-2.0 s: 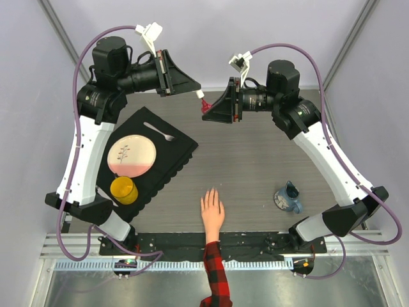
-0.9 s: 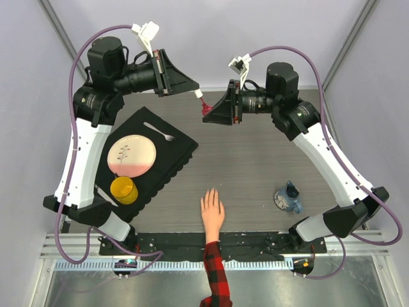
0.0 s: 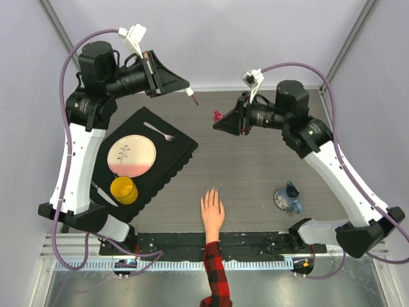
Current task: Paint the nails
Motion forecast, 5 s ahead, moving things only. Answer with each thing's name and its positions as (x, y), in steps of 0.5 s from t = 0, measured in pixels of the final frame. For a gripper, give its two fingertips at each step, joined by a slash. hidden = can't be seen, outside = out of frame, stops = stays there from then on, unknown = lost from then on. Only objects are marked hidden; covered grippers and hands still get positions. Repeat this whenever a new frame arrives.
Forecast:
red nail polish bottle: (219, 118) (233, 116) (245, 115) (247, 110) (246, 106) (248, 105) (246, 106) stops
white polish cap with brush: (190, 93) (198, 124) (208, 157) (211, 172) (212, 179) stops
robot's left gripper: (187, 83)/(189, 83) (200, 144)/(202, 144) (210, 155)/(211, 155) (210, 168)/(211, 169) (213, 173)/(214, 174) (215, 173)/(216, 174) stops
robot's right gripper: (215, 125)/(217, 122) (243, 119)/(248, 118) (245, 123)/(249, 121) (241, 114)/(245, 113) (241, 113)/(246, 112) (244, 112)/(248, 111) (243, 112)/(247, 112) stops

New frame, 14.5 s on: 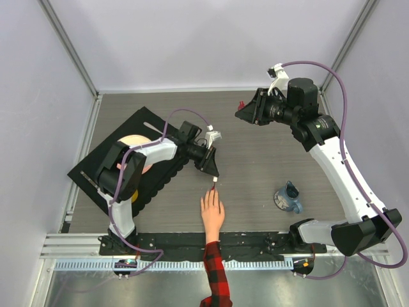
red nail polish bottle: (242, 107) (242, 107) (242, 107) (242, 107) (244, 107) (250, 105) (257, 103) (256, 111) (231, 129) (224, 131) (226, 128)
white polish cap with brush: (215, 180) (215, 181) (215, 180) (215, 178) (212, 168) (203, 138) (193, 107) (190, 111) (210, 106) (217, 106) (217, 107)
robot's left gripper: (217, 174)/(218, 175) (217, 175)/(218, 176) (217, 175)/(218, 176) (217, 176)/(218, 177) (217, 160)/(218, 161) (201, 121)/(203, 121) (190, 96)/(192, 96) (185, 105)/(187, 105) (214, 98)/(216, 98) stops
robot's right gripper: (238, 114)/(242, 114) (238, 114)/(242, 114) (238, 114)/(242, 114) (238, 114)/(242, 114) (238, 114)/(242, 113) (241, 110)/(245, 109) (251, 107)/(255, 106) (251, 117)/(255, 116) (221, 139)/(223, 136) (220, 136)/(224, 134) (220, 136)/(223, 133)

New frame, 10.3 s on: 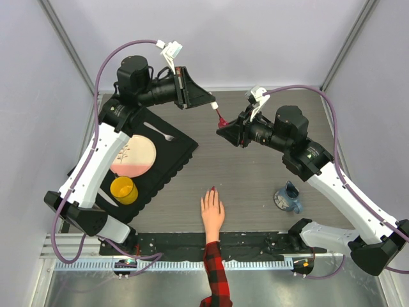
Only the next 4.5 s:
red nail polish bottle: (223, 124) (223, 124) (222, 123) (222, 123) (222, 123) (220, 120) (215, 114) (218, 127) (224, 144) (231, 133)
white polish cap with brush: (215, 106) (215, 106) (215, 107) (215, 108) (216, 111) (217, 112) (213, 105) (218, 116) (224, 132) (231, 122)
robot's left gripper: (213, 97)/(215, 97) (213, 97)/(215, 98) (214, 98)/(215, 99) (215, 101)/(216, 101) (216, 104)/(218, 104) (218, 105)/(219, 105) (215, 98)/(217, 99) (231, 122)/(230, 125) (221, 132)/(222, 140) (212, 129)/(217, 143)
robot's right gripper: (218, 130)/(222, 127) (218, 130)/(222, 127) (218, 130)/(221, 127) (218, 130)/(221, 127) (217, 129)/(220, 125) (215, 125)/(219, 121) (211, 117)/(215, 114) (208, 137)/(210, 133) (220, 145)/(222, 140) (228, 134)/(230, 129)

